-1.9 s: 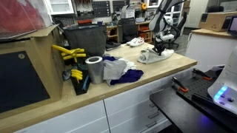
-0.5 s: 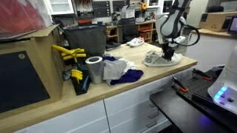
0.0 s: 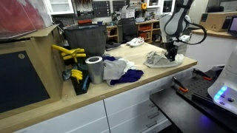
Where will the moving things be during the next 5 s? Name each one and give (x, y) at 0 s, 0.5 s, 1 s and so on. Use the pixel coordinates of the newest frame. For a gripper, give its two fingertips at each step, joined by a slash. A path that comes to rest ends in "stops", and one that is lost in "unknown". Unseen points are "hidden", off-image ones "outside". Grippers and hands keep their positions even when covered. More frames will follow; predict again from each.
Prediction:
gripper: (174, 61)/(172, 62) (176, 50)/(171, 53) (171, 53)/(169, 54) (165, 58)/(165, 58) (161, 59)/(161, 59) (161, 61)/(161, 61) (159, 62)/(159, 62) (156, 63)/(155, 63) (153, 64)/(153, 64) (158, 58)/(155, 60) (169, 43)/(163, 46)

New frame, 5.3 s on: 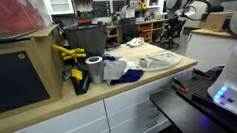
gripper: (178, 37)/(172, 41) (173, 36)/(167, 39) (172, 40)/(168, 43) (175, 42)/(171, 44) (173, 40)/(170, 43) (175, 37)/(169, 40) (175, 37)/(169, 40) (174, 38)/(168, 40) (173, 42)/(170, 44) (174, 47)/(172, 49) (171, 51)/(169, 53)

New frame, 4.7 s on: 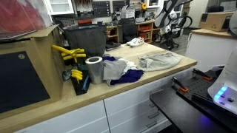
gripper: (173, 48)/(171, 50) (170, 52)/(168, 54) (170, 52)/(168, 54) (171, 52)/(169, 54) (171, 52)/(169, 54) (171, 53)/(170, 55) (171, 54)/(170, 56) (171, 56)/(171, 56) (169, 51)/(169, 51) (167, 49)/(167, 49) (166, 50)/(166, 50)

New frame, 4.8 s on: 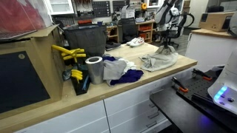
gripper: (167, 49)/(167, 49) (166, 52)/(166, 52) (167, 54)/(167, 54) (164, 53)/(164, 53) (162, 55)/(162, 55) (163, 59)/(163, 59) (158, 57)/(158, 57) (153, 56)/(153, 56) (151, 52)/(149, 55) (158, 41)/(153, 44) (168, 37)/(162, 39)

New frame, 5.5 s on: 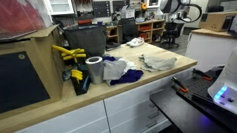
light beige cloth: (158, 63) (158, 63) (158, 63) (158, 63) (157, 63) (157, 63) (156, 62) (157, 58) (159, 56) (160, 56) (158, 56)
gripper: (173, 43)/(166, 44) (175, 47)/(168, 48) (178, 53)/(172, 53) (178, 58)/(172, 58) (177, 62)/(172, 62) (174, 63)/(172, 63) (170, 57)/(169, 57) (169, 50)/(168, 50) (171, 46)/(170, 46) (171, 49)/(170, 49) (166, 50)/(165, 50)

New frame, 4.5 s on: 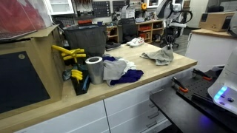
light beige cloth: (160, 56) (158, 56) (156, 56) (155, 55) (153, 55) stops
gripper: (170, 50)/(169, 50) (165, 50)/(164, 50) (157, 46)/(156, 46) (155, 47)/(154, 47) (151, 49)/(150, 49) (148, 51)/(147, 51) (146, 52)/(144, 52) (147, 50)/(141, 50) (145, 44)/(137, 43) (158, 39)/(151, 38) (171, 39)/(168, 39)

